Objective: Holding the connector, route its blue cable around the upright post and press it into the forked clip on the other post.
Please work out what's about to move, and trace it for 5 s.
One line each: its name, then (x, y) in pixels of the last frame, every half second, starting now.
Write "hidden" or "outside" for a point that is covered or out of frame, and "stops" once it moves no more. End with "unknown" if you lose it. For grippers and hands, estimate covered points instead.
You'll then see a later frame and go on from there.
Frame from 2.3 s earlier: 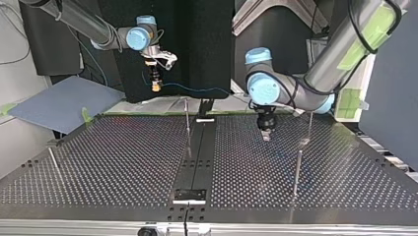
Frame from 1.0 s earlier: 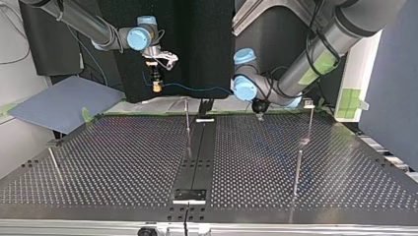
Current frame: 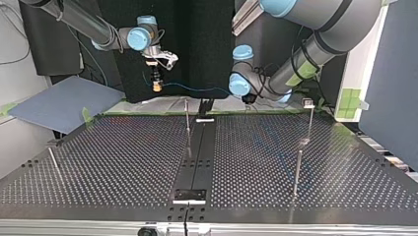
robot's left gripper: (251, 105) (246, 100) (232, 99) (226, 96) (217, 91) (209, 94) (209, 95) (209, 92) stops

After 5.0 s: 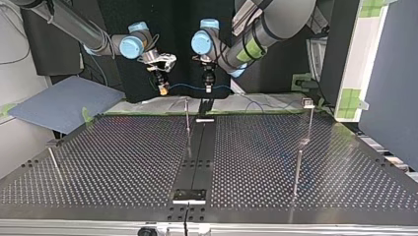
blue cable: (253, 103) (252, 104) (251, 105) (249, 106) (247, 106) (245, 107) (243, 108) (242, 110) (242, 111) stops
yellow connector: (164, 91) (162, 92) (160, 92) (158, 93) (154, 94) (151, 96) (149, 98) stops
robot's left gripper: (208, 90) (208, 91) (206, 90) (203, 91) (202, 90) (202, 92) (200, 95) (199, 96) (198, 98) (198, 100) (198, 102)
robot's right gripper: (165, 89) (165, 89) (163, 90) (159, 90) (155, 91) (153, 94) (150, 96) stops

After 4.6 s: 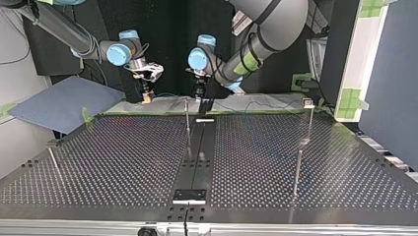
robot's left gripper: (198, 101) (198, 102) (198, 104) (199, 107) (198, 107) (200, 103) (199, 101) (199, 94) (196, 91) stops

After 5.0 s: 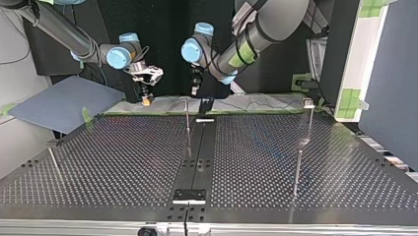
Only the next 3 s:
robot's left gripper: (195, 90) (194, 89) (193, 85) (194, 83) (196, 80) (202, 73) (208, 68)

